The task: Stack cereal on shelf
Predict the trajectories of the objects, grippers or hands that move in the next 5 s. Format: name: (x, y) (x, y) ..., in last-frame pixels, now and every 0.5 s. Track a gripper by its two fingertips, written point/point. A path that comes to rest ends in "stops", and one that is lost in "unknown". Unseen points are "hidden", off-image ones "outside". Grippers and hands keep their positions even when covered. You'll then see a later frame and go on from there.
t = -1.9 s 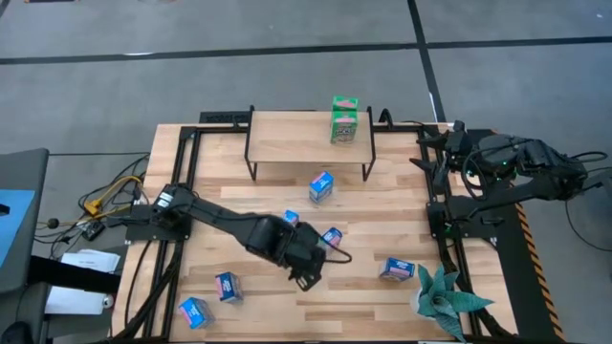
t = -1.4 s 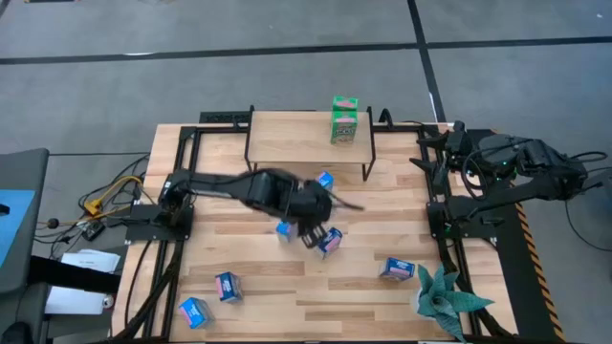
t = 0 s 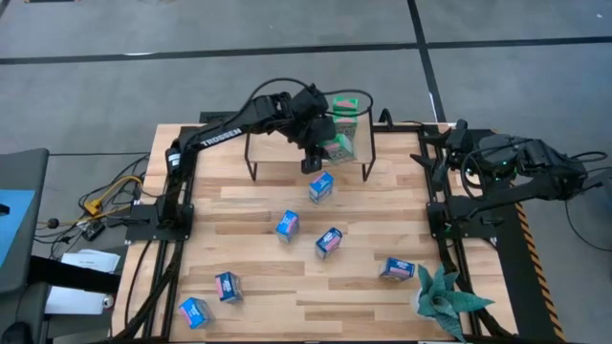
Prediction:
robot's left gripper: (329, 146)/(329, 156) (327, 143)/(327, 154) (328, 142)/(328, 153) (326, 143)/(326, 153) (326, 141)/(325, 152) (328, 138)/(327, 152) (333, 131)/(334, 147) (334, 123)/(335, 140) (329, 115)/(332, 132) (301, 124)/(305, 134) (311, 134)/(312, 134)

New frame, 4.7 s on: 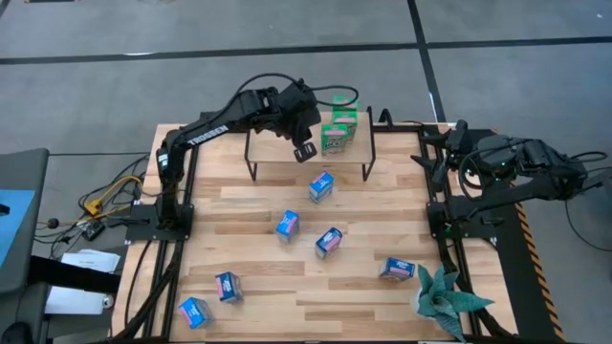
robot's left gripper: (311, 132)/(311, 133) (316, 136)/(316, 136) (322, 138)/(322, 138) (328, 137)/(328, 137) (314, 130)/(314, 130) (266, 215)/(266, 217) (238, 246)/(247, 262) (219, 264)/(236, 272) (212, 279)/(231, 281) (217, 284)/(236, 285) (219, 285)/(238, 286)

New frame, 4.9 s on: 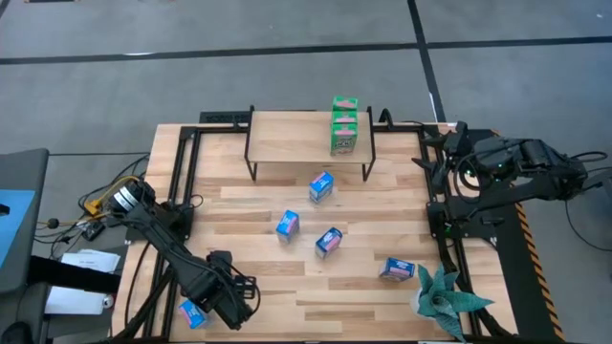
dark blue cereal box: hidden hidden hidden hidden hidden hidden (241, 282) (243, 281) hidden hidden (286, 222)
robot's left gripper: (220, 285)/(239, 286) (217, 279)/(234, 280) (214, 277)/(232, 278) (214, 282)/(232, 283) (223, 278)/(241, 279) (228, 279)/(246, 280) (232, 281)/(249, 282) (233, 282)/(250, 283) (242, 279)/(250, 280) (250, 269)/(258, 271) (260, 234)/(266, 239)

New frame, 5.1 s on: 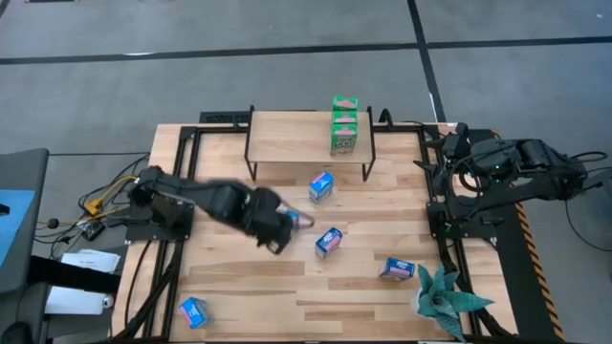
dark blue cereal box: (286, 222) (290, 161) (302, 105) (302, 108) (301, 111) (301, 113) (304, 113) stops
robot's left gripper: (264, 223)/(270, 228) (282, 154)/(285, 161) (291, 98)/(293, 105) (295, 105)/(295, 112) (293, 106)/(293, 113) (293, 104)/(294, 117) (293, 98)/(295, 112) (283, 113)/(285, 127) (313, 179)/(314, 193) (322, 209)/(329, 226) (328, 222)/(338, 239)

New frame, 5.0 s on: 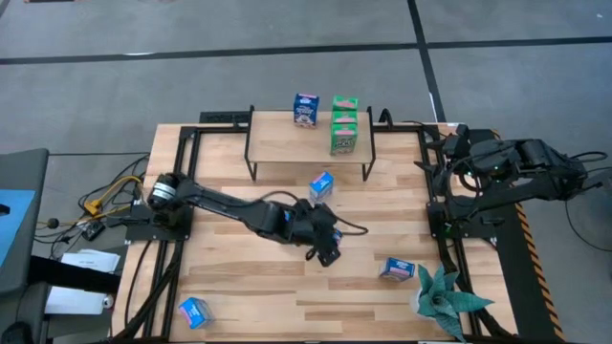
dark blue cereal box: (329, 243) (329, 243) (329, 241) (332, 240) (334, 240) (332, 226) (324, 191) (316, 156) (320, 124) (307, 123) (309, 123)
robot's left gripper: (328, 222)/(338, 239) (322, 230)/(334, 245) (317, 233)/(330, 248) (319, 238)/(330, 250) (323, 242)/(332, 252) (330, 238)/(339, 249) (318, 205)/(327, 218) (302, 148)/(311, 162) (309, 109)/(315, 122) (297, 110)/(301, 120) (296, 108)/(301, 118)

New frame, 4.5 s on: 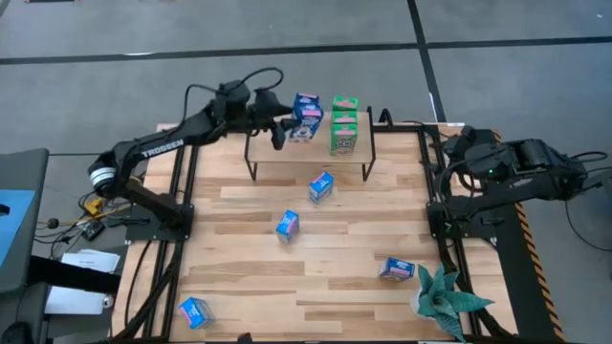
robot's left gripper: (297, 110)/(301, 120) (296, 108)/(301, 118) (303, 109)/(307, 119) (308, 118)/(314, 128) (303, 122)/(309, 132) (300, 124)/(306, 133) (294, 127)/(301, 136) (292, 126)/(300, 134) (282, 125)/(290, 134) (304, 167)/(307, 178) (346, 197)/(349, 217)

